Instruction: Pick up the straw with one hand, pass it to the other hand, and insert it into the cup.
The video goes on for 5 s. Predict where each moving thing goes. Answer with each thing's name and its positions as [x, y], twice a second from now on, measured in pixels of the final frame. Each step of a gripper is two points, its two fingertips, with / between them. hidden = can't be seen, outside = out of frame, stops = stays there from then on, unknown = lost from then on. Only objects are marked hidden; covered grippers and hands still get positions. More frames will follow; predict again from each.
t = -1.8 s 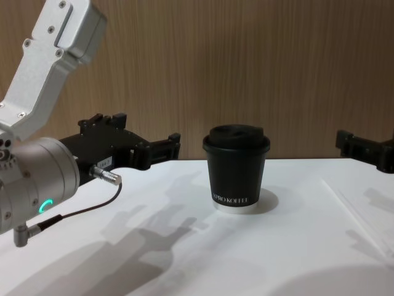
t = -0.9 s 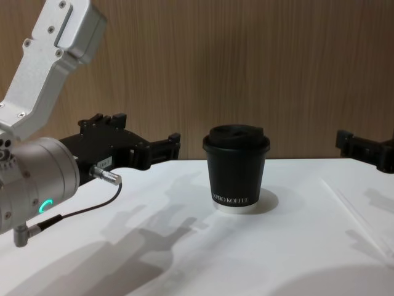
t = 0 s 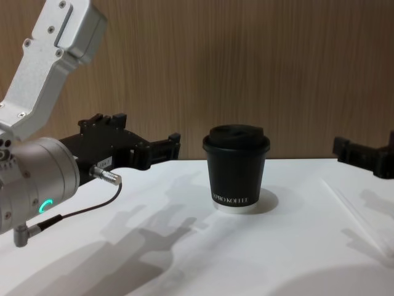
right gripper: [338, 146]/[393, 138] [329, 170]/[384, 164] [328, 188]/[384, 177] [329, 198]/[384, 186] [332, 207]/[387, 195] [333, 213]/[387, 202] [333, 219]/[388, 208] [335, 222]/[385, 211] [338, 222]/[381, 213] [340, 222]/[376, 215] [343, 222]/[373, 216]

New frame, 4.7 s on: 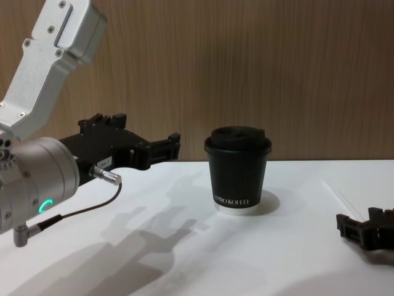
white straw: [358, 218] [358, 218] [358, 218] [356, 217] [350, 215] [342, 212] [352, 186] [360, 133] [350, 87] [316, 67] [292, 51]
right gripper: [341, 222]/[374, 215] [344, 222]/[372, 216] [347, 221]/[370, 216] [350, 221]/[368, 218] [353, 221]/[366, 218] [356, 221]/[364, 219] [366, 196]/[373, 194] [377, 146]/[384, 144] [369, 103]/[376, 99] [342, 85]/[348, 80] [320, 68]/[326, 63]

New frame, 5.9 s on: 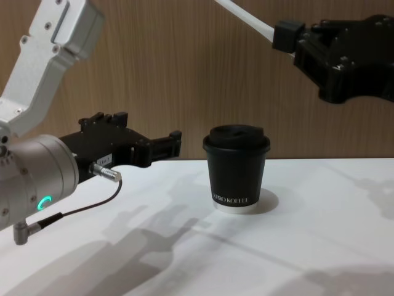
left gripper: [122, 118]/[177, 137] [131, 104]/[185, 112] [145, 75]/[195, 66] [157, 41]/[197, 16] [143, 17]/[172, 0] [151, 15]/[180, 0] [159, 13]/[188, 0] [167, 11]/[196, 0] [179, 5]/[197, 0] [187, 0]/[198, 0] [191, 0]/[196, 0]

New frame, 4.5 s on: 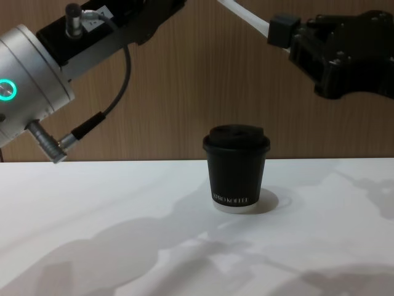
white straw: [251, 19] [251, 20] [248, 27] [241, 45] [225, 46] [210, 41] [205, 41] [205, 48] [210, 55] [213, 62] [218, 71]
left gripper: [187, 0]/[198, 0] [191, 0]/[196, 0] [192, 0]/[196, 0] [197, 0]/[201, 0] [198, 0]/[203, 0] [192, 0]/[198, 0] [193, 0]/[199, 0] [197, 1]/[204, 2] [203, 6]/[211, 8] [208, 13]/[216, 15] [213, 24]/[222, 26]
right gripper: [276, 33]/[283, 27] [276, 33]/[283, 27] [263, 38]/[284, 22] [251, 45]/[292, 14] [247, 49]/[297, 11] stops

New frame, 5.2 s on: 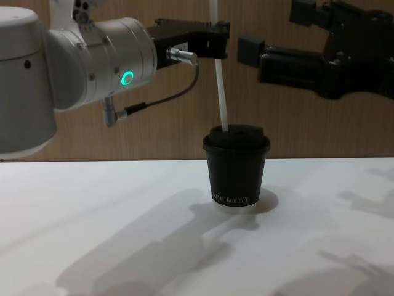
white straw: [220, 75] [219, 77] [219, 79] [218, 81] [218, 122] stops
left gripper: [215, 28]/[224, 31] [216, 38]/[225, 40] [217, 47]/[226, 50] [217, 57]/[227, 59] [209, 60]/[239, 68] [201, 64]/[252, 75] [195, 76]/[247, 88] [191, 75]/[244, 86] [196, 72]/[250, 82] [195, 80]/[248, 90] [190, 87]/[243, 98]
right gripper: [246, 50]/[298, 11] [246, 50]/[298, 11] [246, 50]/[298, 11] [246, 50]/[298, 11] [246, 50]/[298, 11] [248, 39]/[302, 7] [261, 3]/[311, 0] [270, 5]/[319, 20] [270, 29]/[314, 43] [269, 35]/[311, 49] [269, 30]/[310, 46]

